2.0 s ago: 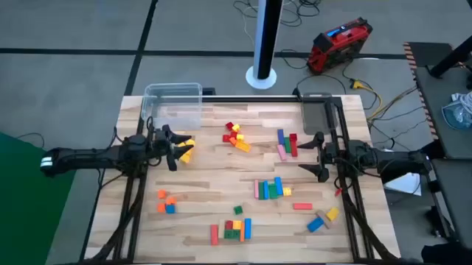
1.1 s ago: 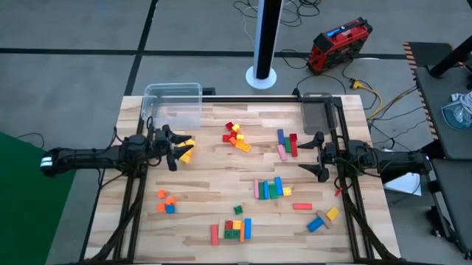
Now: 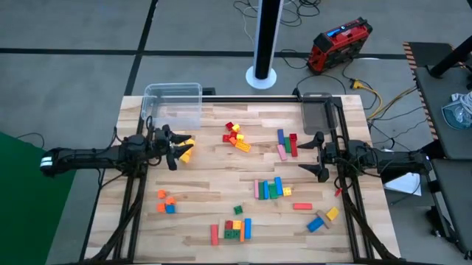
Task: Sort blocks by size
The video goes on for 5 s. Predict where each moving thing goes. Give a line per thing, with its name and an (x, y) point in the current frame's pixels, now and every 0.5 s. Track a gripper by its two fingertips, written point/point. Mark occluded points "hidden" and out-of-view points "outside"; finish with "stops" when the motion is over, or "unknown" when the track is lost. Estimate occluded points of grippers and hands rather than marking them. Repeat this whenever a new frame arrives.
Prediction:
left gripper: (192, 136)/(194, 145) (196, 155)/(197, 165) (197, 158)/(197, 168) (198, 160)/(196, 171) (199, 155)/(197, 166) (201, 150)/(198, 161) (205, 154)/(203, 164) (199, 162)/(193, 173) (182, 159)/(173, 171) (186, 158)/(177, 169) (187, 155)/(179, 167)
right gripper: (296, 146)/(298, 165) (296, 146)/(298, 165) (294, 142)/(293, 160) (291, 138)/(288, 155) (290, 138)/(287, 155) (288, 138)/(286, 155) (284, 138)/(282, 155) (278, 137)/(277, 154) (279, 135)/(277, 151) stops

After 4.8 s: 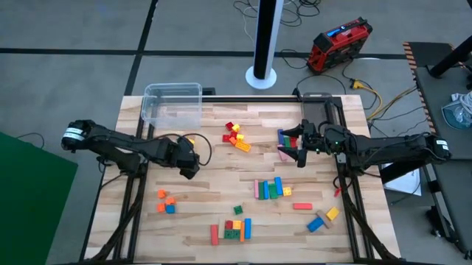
yellow cube block: hidden hidden hidden hidden hidden hidden hidden (227, 152) (234, 148) (193, 105) hidden
left gripper: (187, 155)/(179, 167) (186, 155)/(179, 166) (187, 154)/(180, 165) (188, 153)/(181, 164) (188, 154)/(182, 164) (188, 155)/(183, 163) (190, 155)/(186, 163) (222, 148)/(222, 157) (237, 143)/(238, 153) (192, 101)/(198, 110) (162, 96)/(170, 101)

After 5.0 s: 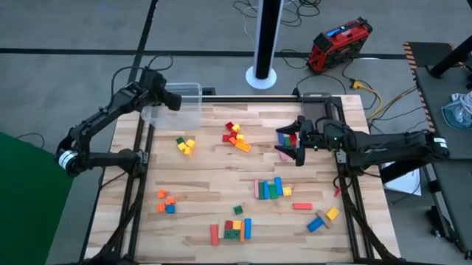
long orange toy brick: (243, 146) (243, 146) (243, 146) (243, 146) (243, 146) (243, 146) (243, 146) (243, 146) (243, 146) (243, 146) (271, 121)
left gripper: (162, 96)/(170, 101) (178, 108)/(186, 117) (190, 127)/(196, 138) (199, 142)/(203, 155) (197, 138)/(202, 150) stops
right gripper: (275, 130)/(274, 146) (273, 131)/(271, 148) (273, 131)/(270, 147) (274, 126)/(269, 142) (277, 114)/(266, 126) (259, 125)/(251, 139) (246, 136)/(242, 150) (246, 139)/(242, 152) (247, 142)/(243, 152) (247, 144)/(243, 151) (275, 119)/(270, 126)

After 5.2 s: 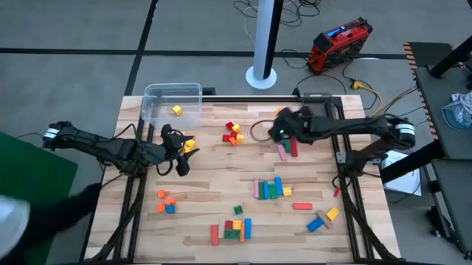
long orange toy brick: (280, 113) hidden hidden hidden hidden (312, 117) stops
left gripper: (195, 136)/(200, 149) (195, 136)/(200, 149) (195, 136)/(200, 149) (195, 136)/(201, 149) (201, 137)/(206, 150) (207, 139)/(211, 152) (210, 139)/(214, 152) (210, 139)/(214, 153) (212, 141)/(215, 155) (212, 143)/(215, 156) (216, 150)/(217, 163)
right gripper: (284, 111)/(280, 118) (313, 112)/(309, 120) (310, 112)/(304, 125) (287, 119)/(281, 132) (274, 123)/(269, 136) (260, 126)/(256, 140) (244, 129)/(241, 141) (242, 130)/(239, 143) (242, 132)/(239, 143) (241, 135)/(239, 142) (236, 141)/(235, 148)

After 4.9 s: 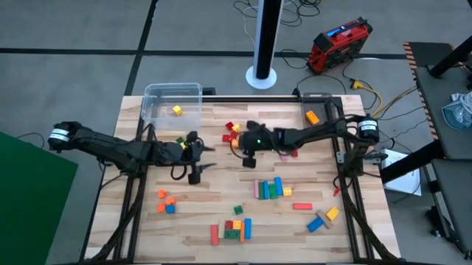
small yellow-orange toy brick: (235, 144) (231, 151) (228, 156) (227, 158) (227, 157) (211, 131) hidden hidden hidden hidden hidden
clear plastic bin: (172, 106) (172, 106) (172, 106) (172, 106) (172, 106) (172, 106) (172, 106) (172, 107) (174, 112) stops
left gripper: (215, 150)/(216, 163) (221, 150)/(222, 164) (226, 151)/(226, 164) (228, 153)/(228, 164) (227, 153)/(227, 162) (209, 128)/(213, 135) (185, 112)/(191, 119) (166, 111)/(172, 119) (171, 125)/(176, 136) (175, 130)/(179, 141) (178, 133)/(182, 144)
right gripper: (237, 140)/(235, 147) (231, 147)/(230, 155) (227, 153)/(226, 161) (227, 155)/(226, 163) (226, 153)/(225, 163) (232, 146)/(229, 157) (235, 143)/(232, 155) (235, 144)/(233, 155) (235, 144)/(234, 155) (236, 142)/(234, 154) (236, 141)/(234, 151)

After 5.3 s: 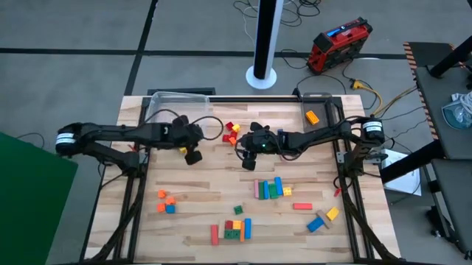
yellow cube block: hidden hidden hidden (190, 146) (190, 146) (190, 146) (194, 141) (197, 137) (218, 138) stops
small yellow-orange toy brick: hidden hidden hidden (189, 152) (191, 152) (192, 151) (194, 150) (196, 150) (211, 147) stops
left gripper: (181, 135)/(184, 146) (180, 147)/(179, 158) (180, 159)/(174, 170) (181, 167)/(171, 178) (185, 158)/(175, 169) (189, 149)/(178, 160) (188, 149)/(179, 159) (188, 148)/(179, 158) (189, 151)/(183, 159) (189, 145)/(187, 152) (188, 136)/(190, 141)
right gripper: (237, 140)/(235, 150) (237, 141)/(235, 151) (237, 142)/(236, 153) (237, 143)/(236, 154) (237, 143)/(236, 154) (237, 143)/(236, 154) (237, 143)/(236, 154) (237, 143)/(236, 154) (237, 143)/(236, 154) (230, 138)/(227, 149) (220, 131)/(217, 143)

